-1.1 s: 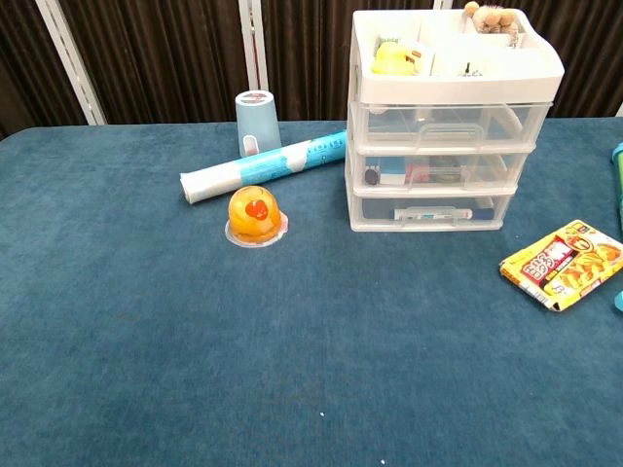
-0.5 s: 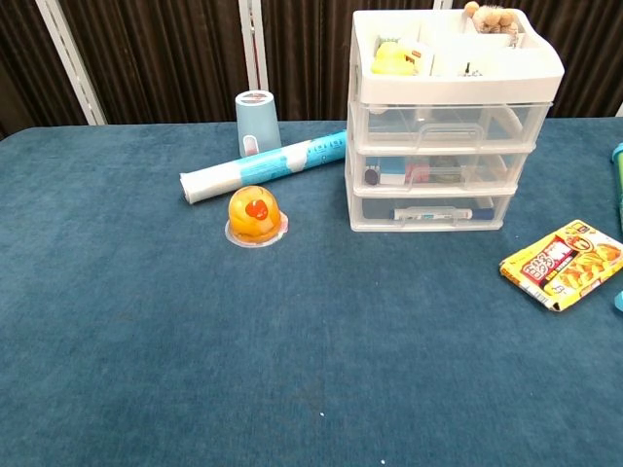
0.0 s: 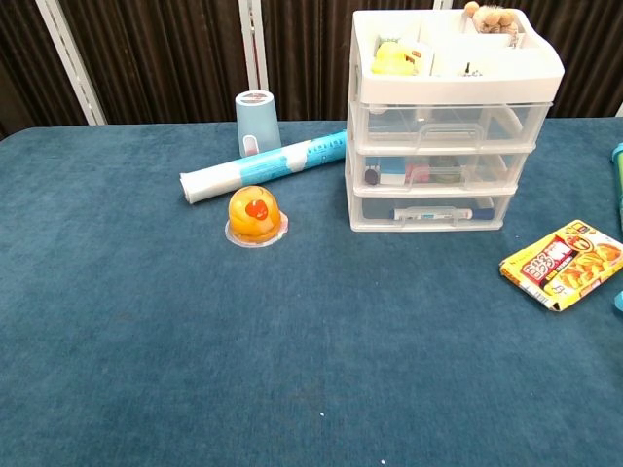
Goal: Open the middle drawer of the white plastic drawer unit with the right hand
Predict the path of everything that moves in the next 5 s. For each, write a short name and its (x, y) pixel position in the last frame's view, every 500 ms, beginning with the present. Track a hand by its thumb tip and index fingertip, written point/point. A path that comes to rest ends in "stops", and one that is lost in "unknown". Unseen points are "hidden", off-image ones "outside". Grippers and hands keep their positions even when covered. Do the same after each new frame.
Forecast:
black and white robot hand: outside (527, 156)/(577, 191) (461, 138)/(485, 161) (442, 151)/(462, 172) (438, 143)/(461, 158) (417, 141)/(446, 150) (417, 156)/(450, 164) (442, 152)/(452, 186) (452, 108)/(475, 154) (477, 85)/(509, 104) (488, 121)/(518, 130)

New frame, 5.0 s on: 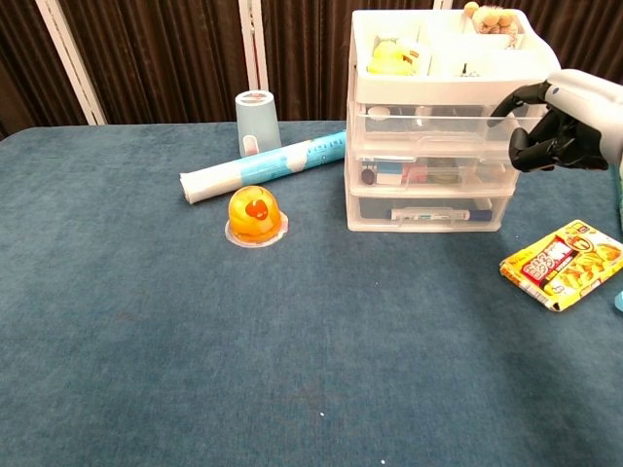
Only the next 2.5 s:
clear plastic drawer with white cap: (450, 125) (456, 134) (464, 146) (474, 156) stops
black and white robot hand: (489, 124)/(519, 131) (504, 156)/(536, 123) (517, 174)/(557, 138) (513, 173)/(543, 173) (540, 91)/(583, 161) outside

